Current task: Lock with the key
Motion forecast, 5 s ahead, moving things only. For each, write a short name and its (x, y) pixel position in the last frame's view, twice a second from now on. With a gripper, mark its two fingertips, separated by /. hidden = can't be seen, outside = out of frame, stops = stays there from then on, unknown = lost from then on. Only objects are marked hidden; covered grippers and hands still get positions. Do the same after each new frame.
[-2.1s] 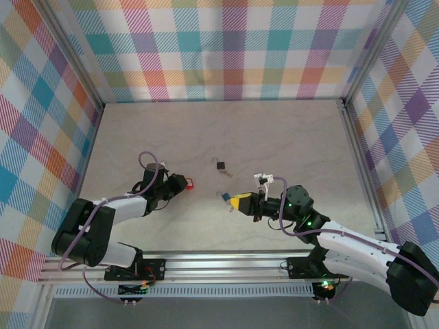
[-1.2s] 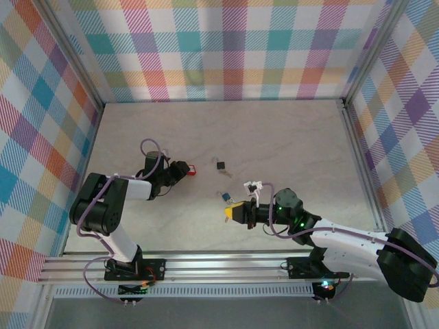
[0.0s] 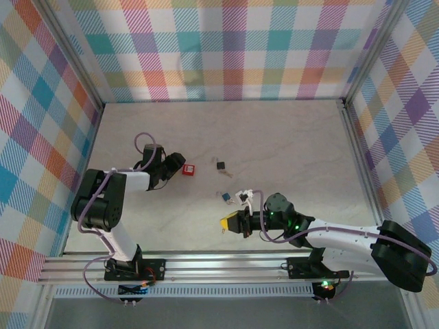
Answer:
silver key: (223, 230) (211, 223) (197, 214) (185, 199) (183, 185) hidden hidden hidden (184, 186) stops
robot's left gripper: (176, 167)/(183, 160) (171, 157)/(181, 146) (156, 158)/(173, 144) (115, 177)/(138, 163) (111, 185)/(136, 172) (111, 186)/(136, 173) (112, 186)/(137, 174) (112, 186)/(137, 174) (113, 186)/(138, 174) (119, 184)/(144, 174) (126, 183)/(150, 174)
robot's right gripper: (221, 222)/(221, 222) (214, 219)/(214, 219) (187, 202)/(187, 202) (180, 193)/(180, 193) (177, 183)/(177, 183) (180, 182)/(181, 182) (180, 183)/(183, 181) (178, 185)/(184, 180) (167, 175)/(177, 167) (190, 179)/(207, 166) (216, 200)/(233, 189)

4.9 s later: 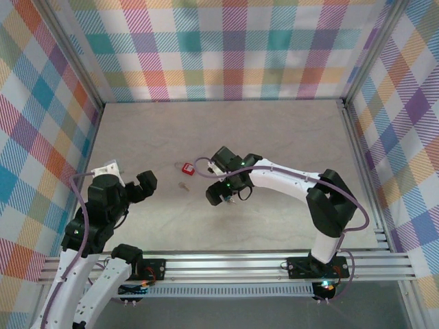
robot's left gripper: (125, 183)/(150, 174) (127, 183)/(151, 174) (127, 183)/(151, 174) (127, 183)/(151, 174) (127, 183)/(151, 174) (127, 183)/(151, 174) (128, 183)/(152, 174) (144, 182)/(164, 172) (169, 193)/(185, 182) (188, 197)/(204, 187) (201, 198)/(214, 190)
robot's right gripper: (213, 199)/(231, 187) (221, 200)/(235, 191) (221, 202)/(235, 193) (221, 202)/(233, 194) (222, 202)/(230, 196) (222, 201)/(227, 198) (223, 201)/(227, 198) (225, 201)/(229, 199) stops

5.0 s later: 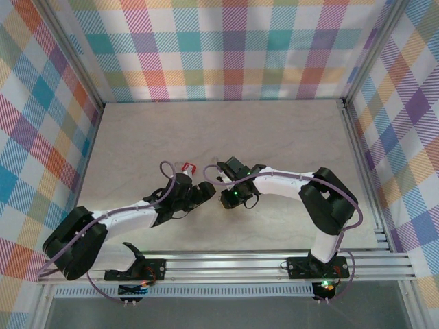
robot's left gripper: (201, 198)/(214, 190) (210, 198)/(217, 193) (217, 199)/(220, 196) (220, 197)/(220, 197) (220, 196)/(220, 196) (219, 190)/(219, 190) (220, 184)/(220, 184) (220, 182)/(220, 182) (221, 182)/(221, 182) (218, 181)/(218, 181) (217, 181)/(217, 181)
robot's right gripper: (226, 204)/(230, 202) (226, 204)/(230, 202) (226, 205)/(229, 203) (225, 206)/(229, 204) (224, 205)/(229, 203) (223, 200)/(234, 195) (220, 200)/(228, 195) (220, 198)/(226, 194) (222, 196)/(225, 194) (220, 195)/(222, 194) (220, 195)/(221, 194)

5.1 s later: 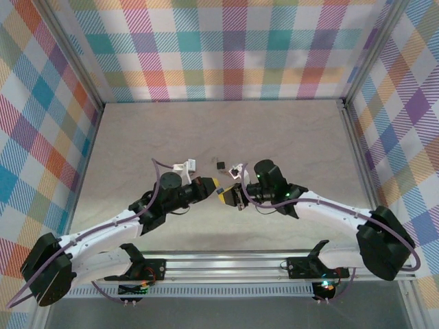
blue padlock: (219, 191) (220, 192) (220, 193) (221, 194) (222, 196) (222, 198) (222, 198) (221, 199) stops
robot's left gripper: (216, 181)/(216, 181) (214, 184)/(214, 184) (212, 186)/(212, 186) (207, 182)/(209, 183) (207, 183)/(214, 184) (219, 188)/(223, 190) (217, 192)/(219, 194) (216, 195)/(218, 197) (213, 196)/(214, 197) (214, 199)/(215, 200) (216, 199)/(216, 199)
robot's right gripper: (221, 196)/(221, 195) (222, 198)/(222, 197) (224, 197)/(224, 196) (225, 199)/(225, 198) (225, 201)/(225, 200) (224, 202)/(224, 201) (224, 201)/(224, 201) (224, 202)/(224, 202) (224, 205)/(224, 205) stops

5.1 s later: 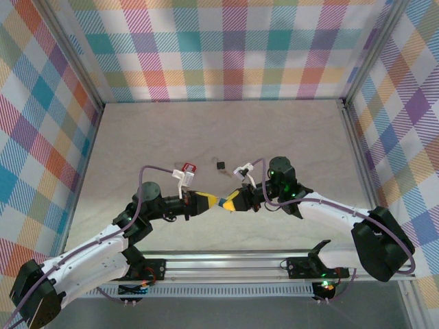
blue padlock: (222, 202) (220, 197) (219, 193) (219, 192) (219, 194) (219, 196) (222, 194) (226, 186) (229, 182) stops
small key with ring: (230, 209) (229, 205) (227, 201) (227, 201) hidden hidden (229, 198) (234, 191) (236, 185) (237, 184) hidden
robot's left gripper: (216, 199)/(216, 199) (216, 196)/(216, 196) (215, 191)/(215, 191) (215, 190)/(215, 190) (217, 194)/(217, 194) (214, 196)/(214, 196) (216, 190)/(216, 190) (221, 183)/(221, 183) (223, 179)/(223, 179) stops
robot's right gripper: (224, 206)/(224, 206) (223, 202)/(223, 202) (220, 197)/(220, 197) (220, 196)/(220, 196) (219, 198)/(218, 196) (225, 194)/(226, 184) (241, 182)/(252, 173) (245, 186)/(256, 178) (241, 189)/(246, 184) (238, 187)/(240, 183) (236, 184)/(237, 181)

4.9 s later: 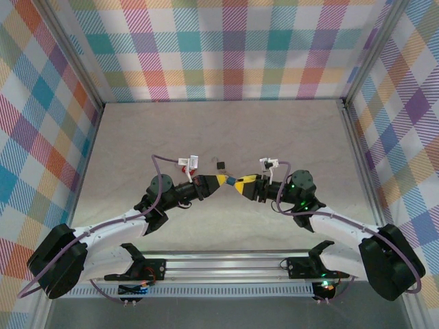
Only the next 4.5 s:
blue padlock: (230, 181) (230, 181) (230, 182) (229, 183) (228, 184) (226, 184) (225, 184) (230, 192) (239, 201) (245, 201)
small key with ring: hidden hidden hidden (236, 187) (235, 188) (236, 187) (240, 186) (248, 185) (254, 185) (256, 186)
robot's left gripper: (225, 178)/(225, 178) (225, 178)/(225, 178) (224, 178)/(224, 178) (223, 179)/(223, 179) (221, 180)/(221, 180) (218, 177)/(218, 177) (217, 176)/(217, 176) (225, 188)/(226, 188) (237, 196)/(237, 196) (243, 197)/(243, 197)
robot's right gripper: (236, 184)/(238, 181) (236, 184)/(237, 182) (236, 183)/(236, 183) (236, 182)/(236, 182) (238, 184)/(238, 184) (241, 184)/(241, 184) (241, 186)/(241, 186) (252, 184)/(252, 184) (258, 185)/(258, 185) (260, 185)/(260, 185)

